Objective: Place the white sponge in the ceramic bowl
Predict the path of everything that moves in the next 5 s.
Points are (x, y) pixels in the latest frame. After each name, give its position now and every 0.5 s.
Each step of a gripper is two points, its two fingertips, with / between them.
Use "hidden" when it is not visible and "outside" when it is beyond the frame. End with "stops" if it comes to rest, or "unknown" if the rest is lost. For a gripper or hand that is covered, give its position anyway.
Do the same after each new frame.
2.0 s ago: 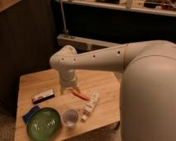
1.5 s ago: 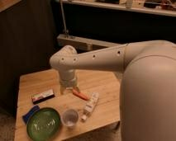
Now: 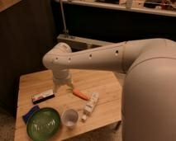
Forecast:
robot's right gripper: (55, 90)/(73, 87) (30, 92)/(48, 83) (8, 106)/(24, 90) (5, 109)/(19, 91) (10, 112)/(12, 93) (13, 113)/(9, 95) (6, 123)/outside (16, 122)/(10, 107) (17, 126)/(10, 112) (17, 128)/(11, 114) (20, 127)/(13, 114)

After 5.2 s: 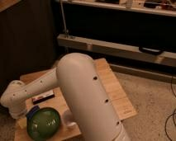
blue sponge: (32, 114) (33, 113) (32, 113) (33, 113) (33, 113) (34, 113) (35, 113) (34, 113) (32, 110) (31, 104) (35, 105)
green ceramic bowl: (44, 124) (45, 120) (45, 121) (45, 121) (46, 120) (48, 120) stops
robot's right gripper: (21, 128)/(14, 115) (23, 130)/(15, 117) (20, 131)/(13, 117) (21, 131)/(13, 118) (24, 129)/(15, 116) (26, 126)/(18, 114) (27, 126)/(18, 114) (26, 125)/(20, 117) (21, 120)/(20, 120) (15, 111)/(14, 110) (20, 111)/(19, 110)

